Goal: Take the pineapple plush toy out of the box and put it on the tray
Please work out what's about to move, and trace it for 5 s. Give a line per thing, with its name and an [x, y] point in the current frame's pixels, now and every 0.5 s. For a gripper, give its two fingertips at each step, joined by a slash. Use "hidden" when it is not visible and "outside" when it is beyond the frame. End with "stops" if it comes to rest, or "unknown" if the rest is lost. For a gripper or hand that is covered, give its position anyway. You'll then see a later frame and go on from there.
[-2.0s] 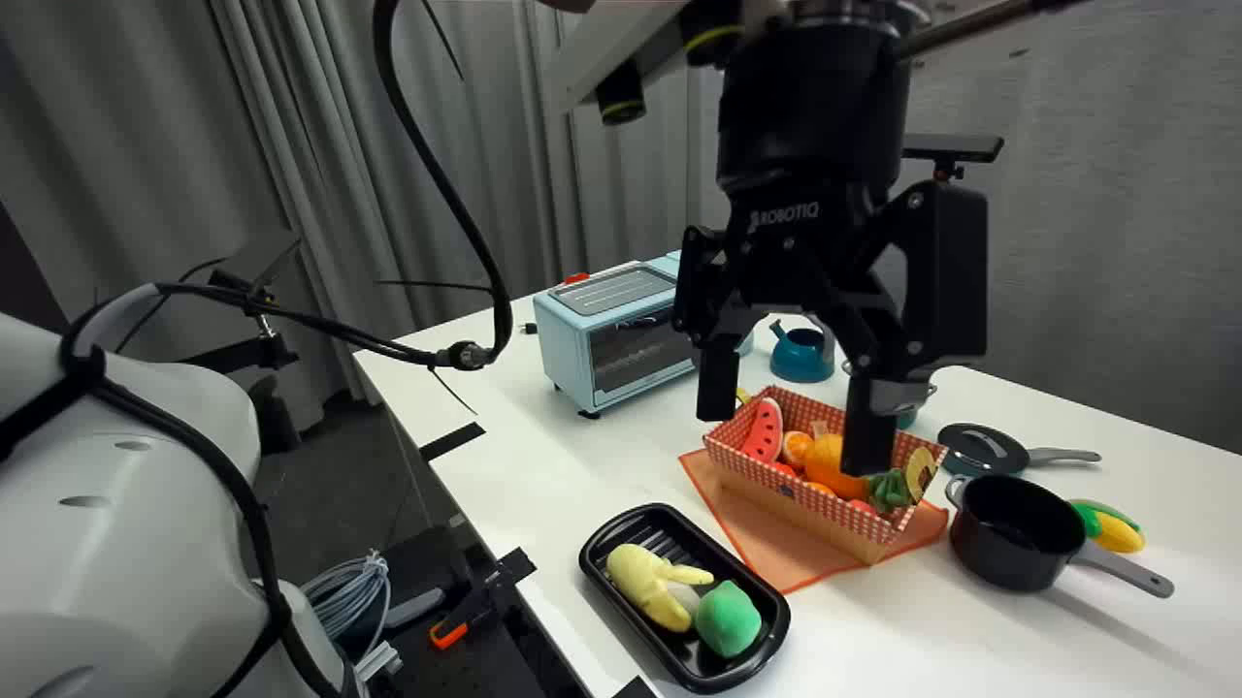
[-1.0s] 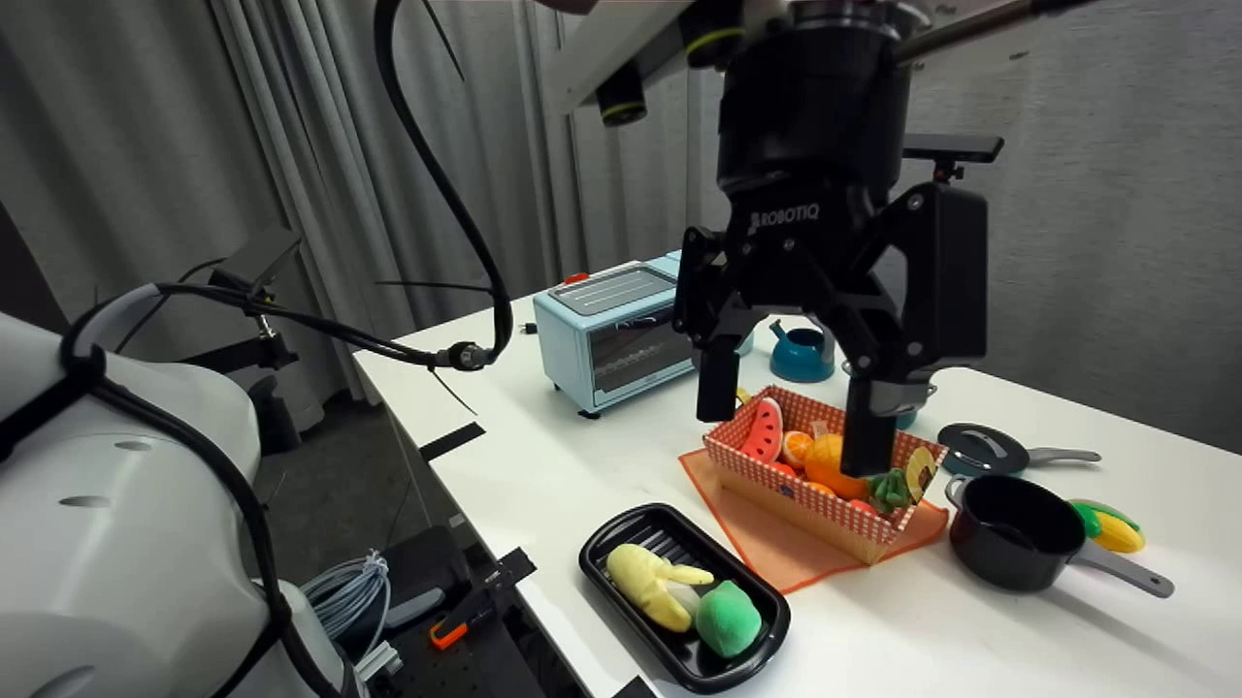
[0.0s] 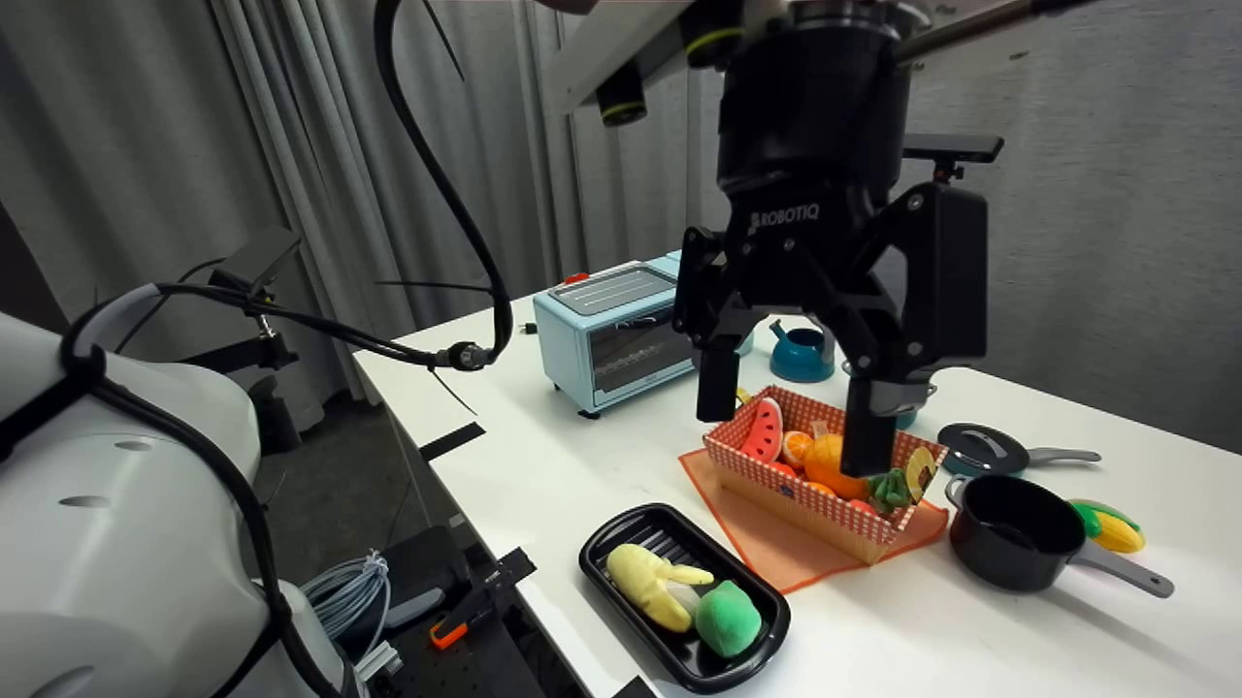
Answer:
gripper: [854, 471]/[718, 422] [855, 471]/[718, 422] [864, 412]/[728, 392] [877, 331]/[774, 332] [863, 321]/[784, 319] [848, 316]/[778, 312] [863, 355]/[797, 347] [883, 410]/[819, 400] [878, 460]/[815, 445] [859, 483]/[802, 466] [844, 478]/[817, 469]

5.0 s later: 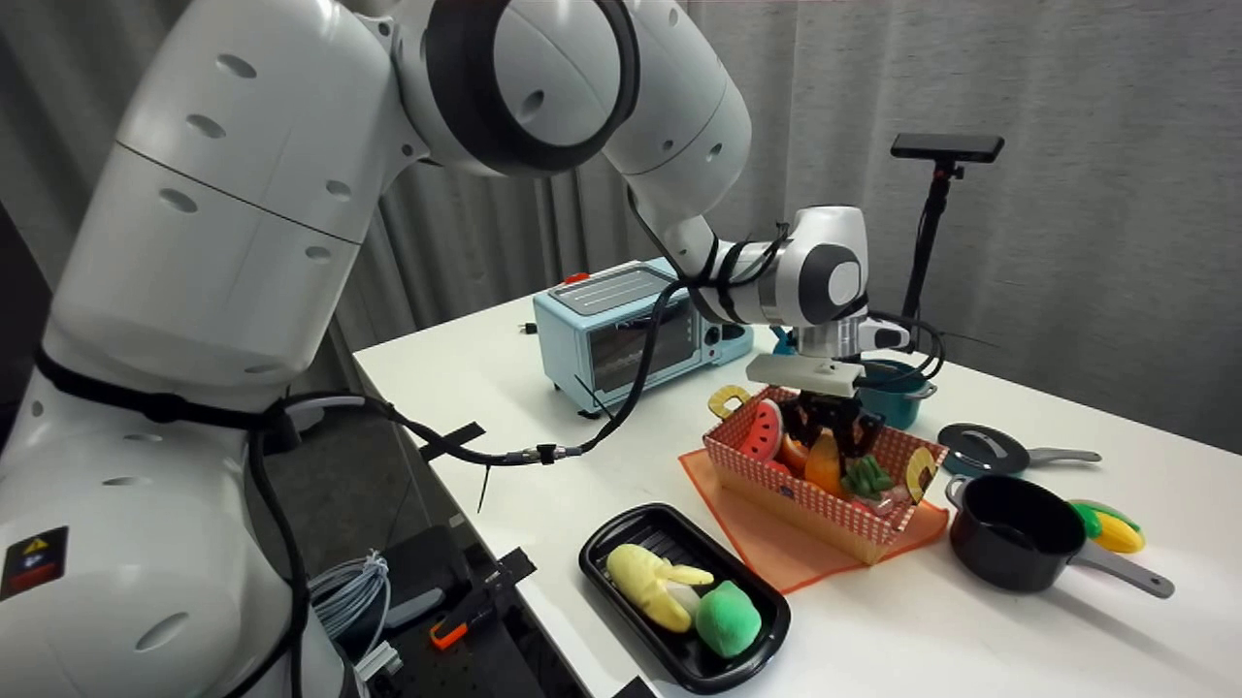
pineapple plush toy: [838, 463] [831, 425] [807, 376] [770, 431] [733, 485] [701, 523] [677, 525] [685, 538] [692, 551] stops
gripper: [844, 478]/[817, 469] [833, 434]/[819, 430] [809, 385]/[795, 381] [768, 417]/[754, 411] [732, 498]/[720, 488] [693, 530]/[681, 519] [672, 529]/[659, 516] [694, 522]/[653, 487] [710, 501]/[656, 458] [719, 448]/[661, 413] [730, 391]/[668, 362]

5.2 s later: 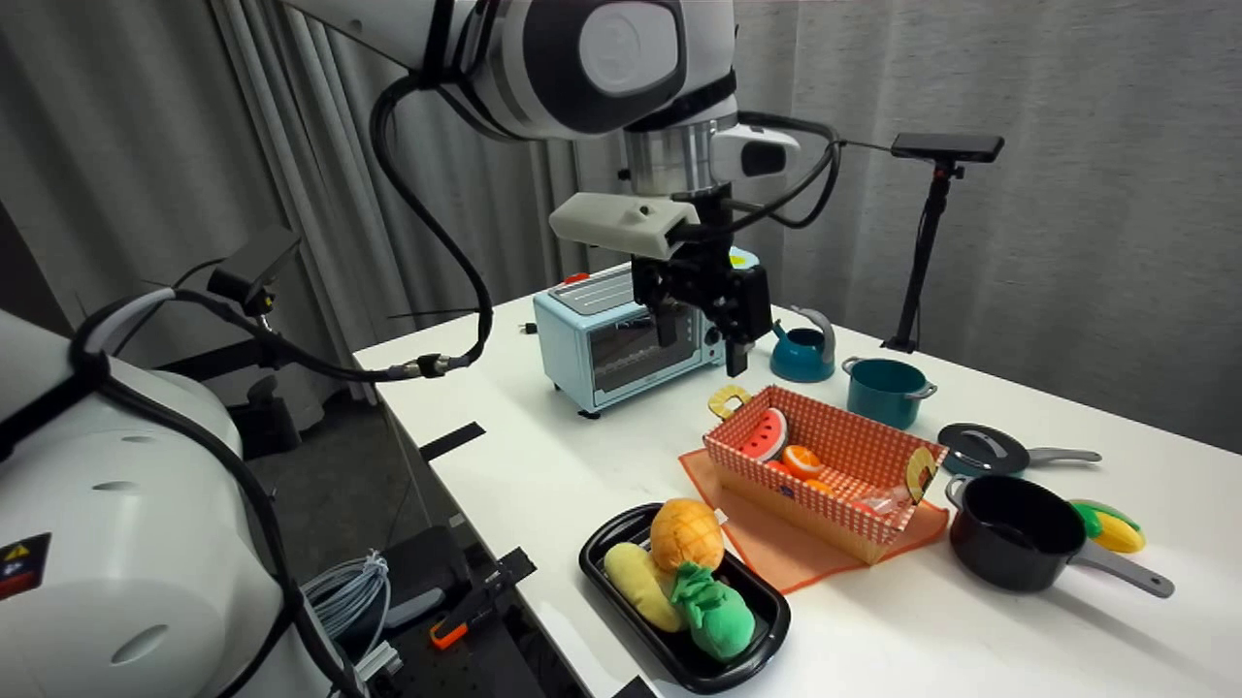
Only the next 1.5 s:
gripper: [735, 371]/[672, 345] [739, 342]/[673, 320] stops

